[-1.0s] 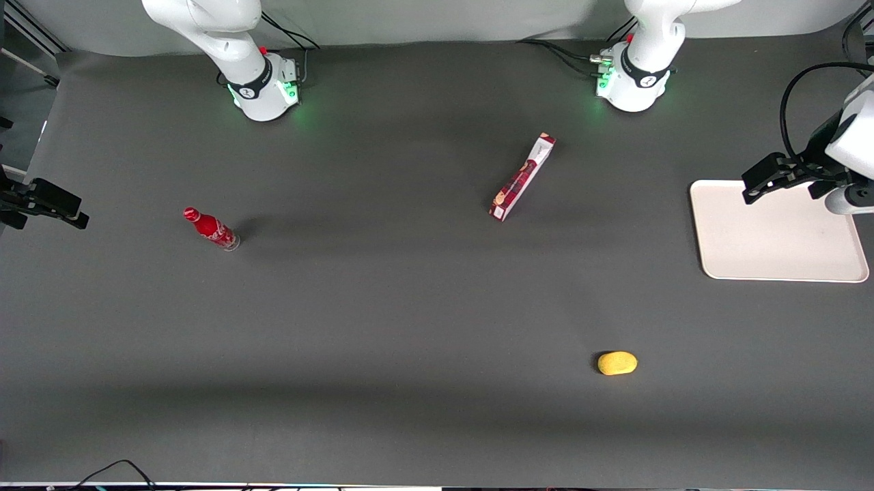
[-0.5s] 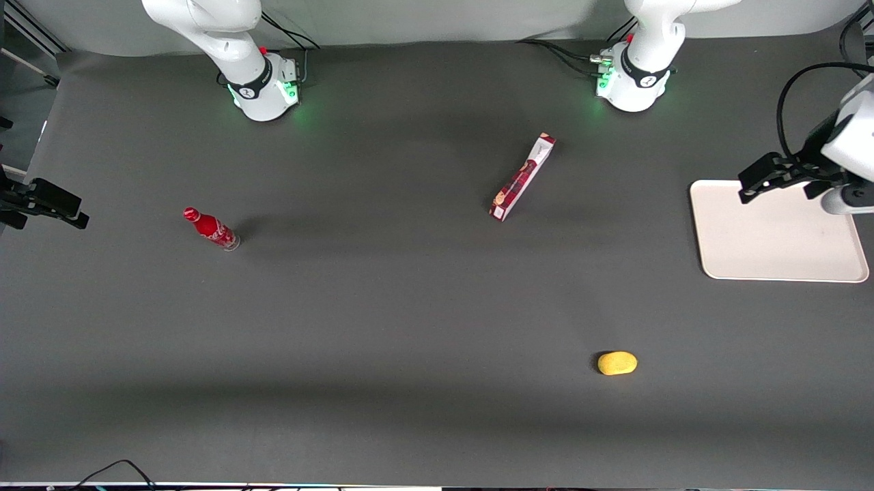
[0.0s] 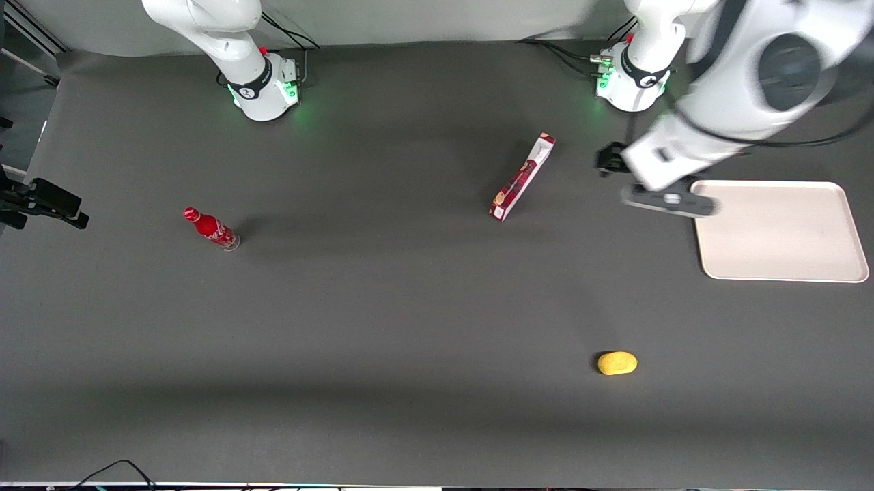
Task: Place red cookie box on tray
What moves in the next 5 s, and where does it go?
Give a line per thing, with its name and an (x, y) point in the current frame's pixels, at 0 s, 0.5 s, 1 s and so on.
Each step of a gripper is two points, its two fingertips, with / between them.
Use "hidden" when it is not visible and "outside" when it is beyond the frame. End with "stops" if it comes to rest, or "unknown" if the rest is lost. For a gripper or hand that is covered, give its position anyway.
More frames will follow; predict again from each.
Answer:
red cookie box: (523, 177) (523, 177) (523, 177) (523, 177) (523, 177) (523, 177) (523, 177) (523, 179) (523, 184) (530, 195) (646, 193)
gripper: (606, 174)/(655, 182) (514, 159)/(554, 171) (511, 163)/(545, 175) (509, 163)/(541, 176) (503, 159)/(534, 173) (506, 162)/(536, 176) (511, 175)/(541, 188) (516, 181)/(529, 186) (519, 184)/(524, 186) (526, 191)/(531, 192) (582, 208)/(590, 208)

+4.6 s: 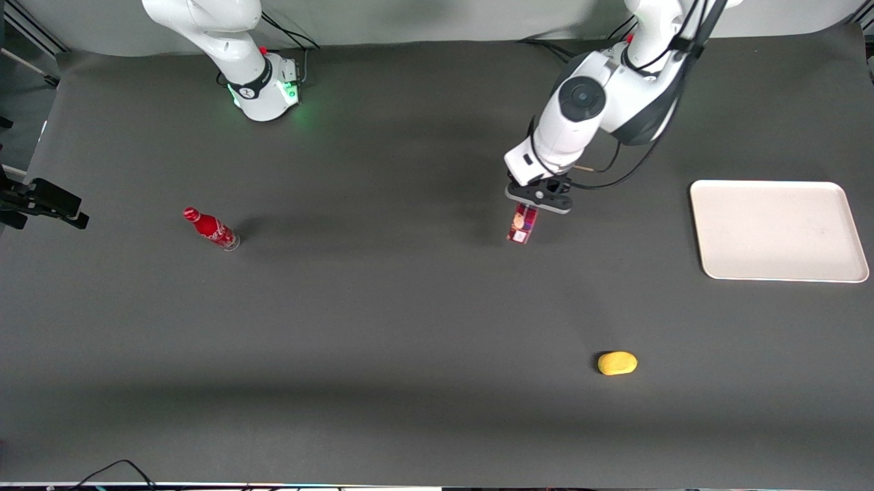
red cookie box: (531, 198) (672, 192) (813, 186) hidden hidden hidden hidden (853, 226) stops
gripper: (528, 193)/(534, 195) (605, 207)/(613, 208) (791, 197)/(800, 197) outside outside outside (868, 227)/outside (853, 233)/(859, 233) (846, 234)/(865, 235) (867, 233)/outside outside

